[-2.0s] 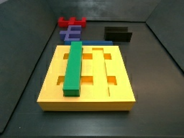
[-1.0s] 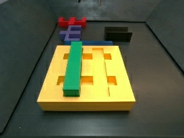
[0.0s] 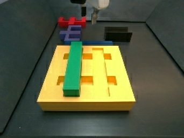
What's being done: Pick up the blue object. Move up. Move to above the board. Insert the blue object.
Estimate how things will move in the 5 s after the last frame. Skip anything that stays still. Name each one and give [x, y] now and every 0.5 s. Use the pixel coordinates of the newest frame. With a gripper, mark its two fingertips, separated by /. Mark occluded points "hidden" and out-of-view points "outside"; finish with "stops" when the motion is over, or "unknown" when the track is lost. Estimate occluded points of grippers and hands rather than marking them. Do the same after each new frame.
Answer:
blue rectangular bar: [89, 46] [89, 46] [89, 46] [89, 46] [89, 46] [89, 46] [89, 45] [89, 43] [88, 40] [88, 36] [88, 35]
robot gripper: [84, 16]/[94, 24] [86, 20]/[91, 29] [87, 27]/[87, 38] [86, 33]/[85, 44] [85, 37]/[85, 48] [85, 41]/[84, 51] [85, 43]/[85, 50] [85, 43]/[85, 48] [85, 40]/[84, 44] [84, 36]/[84, 41] [84, 34]/[83, 38]

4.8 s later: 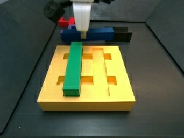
blue rectangular bar: [88, 35] hidden hidden hidden hidden hidden hidden hidden [86, 9] [89, 32] [94, 54]
robot gripper: [84, 34]/[83, 38] outside outside outside outside outside outside outside outside [80, 32]/[99, 32] [86, 54]/[104, 54]

